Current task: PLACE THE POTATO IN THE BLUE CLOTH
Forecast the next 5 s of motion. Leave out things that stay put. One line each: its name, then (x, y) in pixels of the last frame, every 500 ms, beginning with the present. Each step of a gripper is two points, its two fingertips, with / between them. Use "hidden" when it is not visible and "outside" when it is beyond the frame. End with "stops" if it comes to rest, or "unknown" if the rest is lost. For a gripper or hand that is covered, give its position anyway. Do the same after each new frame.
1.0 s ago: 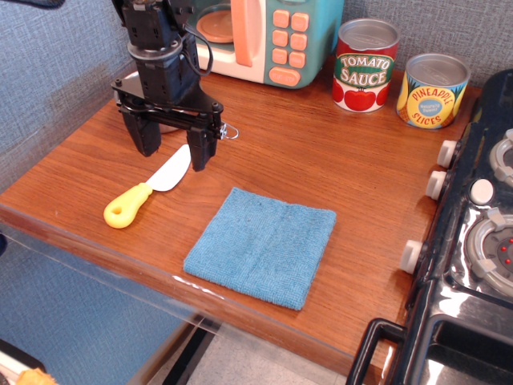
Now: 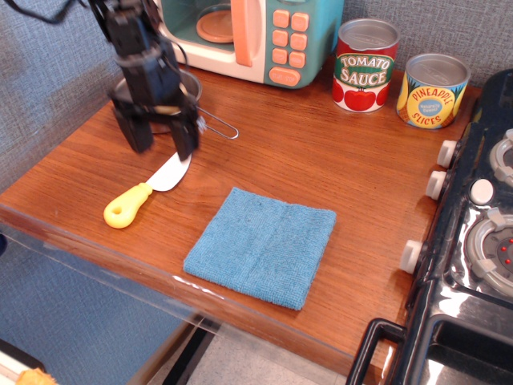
beige potato: (165, 98) (165, 98) (162, 98) (163, 97) (160, 99) (163, 78) (166, 57) (201, 138) (240, 210) (258, 228) (251, 223)
black robot gripper: (142, 150)/(185, 158) (131, 94)/(172, 102) (127, 81)/(166, 89) (142, 90)/(183, 101) (142, 103)/(183, 110) (142, 82)/(188, 91) (143, 62)/(193, 73) (179, 143)/(230, 159) (218, 212)/(269, 234) (233, 217)/(284, 239) (220, 176)/(273, 197)

